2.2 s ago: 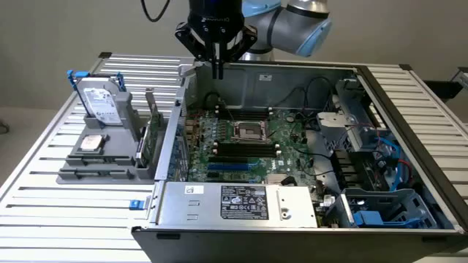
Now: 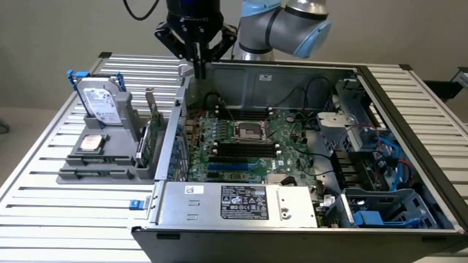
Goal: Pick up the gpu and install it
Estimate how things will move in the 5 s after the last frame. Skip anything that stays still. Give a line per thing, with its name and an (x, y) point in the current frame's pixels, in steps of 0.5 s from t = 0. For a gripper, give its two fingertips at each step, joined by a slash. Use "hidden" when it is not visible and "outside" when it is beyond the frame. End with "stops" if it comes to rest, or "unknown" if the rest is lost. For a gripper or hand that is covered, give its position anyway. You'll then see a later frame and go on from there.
gripper: (201, 75)/(197, 75) (189, 76)/(184, 75) (175, 76)/(174, 76) (162, 76)/(162, 76) (150, 77)/(150, 77) (138, 78)/(138, 78) (129, 78)/(129, 78) (129, 78)/(129, 78) (129, 78)/(129, 78) (131, 79)/(128, 79) (137, 83)/(123, 82)

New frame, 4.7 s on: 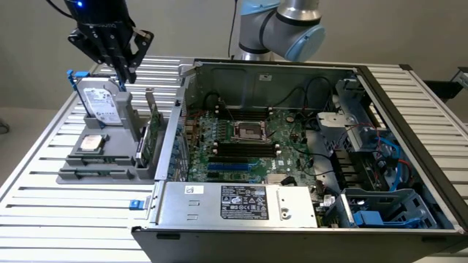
gripper: (133, 81)/(126, 80) (139, 85)/(122, 84) (141, 88)/(121, 87) (142, 93)/(122, 92) (144, 97)/(124, 97) (145, 102)/(125, 102) (146, 107)/(126, 107) (146, 112)/(126, 112) (147, 116)/(127, 116) (148, 120)/(129, 119) (149, 123)/(130, 123)

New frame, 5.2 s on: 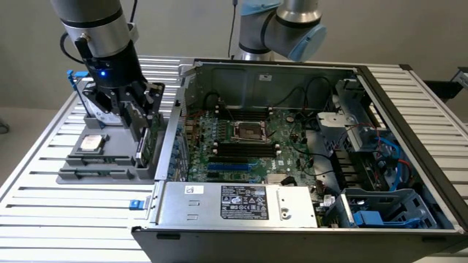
gripper: (149, 124)/(130, 124) (150, 127)/(131, 127) (151, 130)/(132, 130) (151, 133)/(133, 133) (152, 134)/(134, 133) (153, 134)/(135, 133) (154, 135)/(136, 135) (154, 136)/(137, 135) (155, 135)/(138, 135) stops

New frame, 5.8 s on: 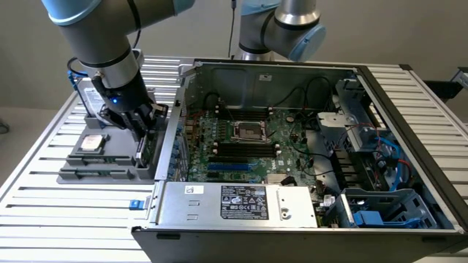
green graphics card: (149, 138) (149, 138) (149, 138) (149, 138) (149, 138) (149, 138) (148, 136) (147, 134) (146, 131) (145, 127) (143, 122)
gripper: (152, 136)/(143, 136) (152, 136)/(144, 136) (152, 136)/(145, 136) (152, 136)/(145, 136) (151, 136)/(144, 136) (151, 136)/(143, 136) (150, 134)/(143, 134) (150, 132)/(142, 132) (148, 128)/(141, 128) (147, 124)/(139, 123) (145, 118)/(137, 118)

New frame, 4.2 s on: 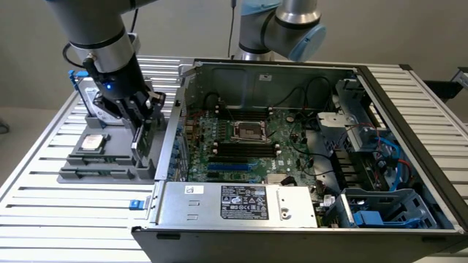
green graphics card: (146, 129) (144, 125) (143, 120) (140, 112) (138, 103) (141, 96) (145, 90) (149, 84) (156, 78) (166, 73) (179, 73)
gripper: (148, 126)/(140, 126) (146, 122)/(139, 121) (145, 116)/(137, 116) (142, 109)/(134, 109) (140, 100)/(131, 100) (138, 91)/(129, 91) (142, 83)/(133, 82) (150, 75)/(140, 75) (159, 69)/(150, 69) (170, 64)/(160, 64) (183, 64)/(174, 63)

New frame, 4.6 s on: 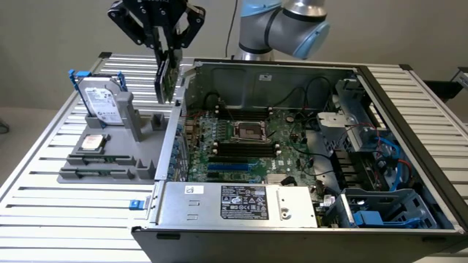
green graphics card: (168, 72) (181, 73) (195, 74) (208, 75) (221, 76) (231, 77) (237, 79) (244, 80) stops
gripper: (173, 64)/(163, 63) (186, 64)/(176, 63) (199, 65)/(190, 64) (213, 65)/(203, 64) (226, 66)/(216, 65) (239, 67)/(229, 67) (247, 71)/(237, 70) stops

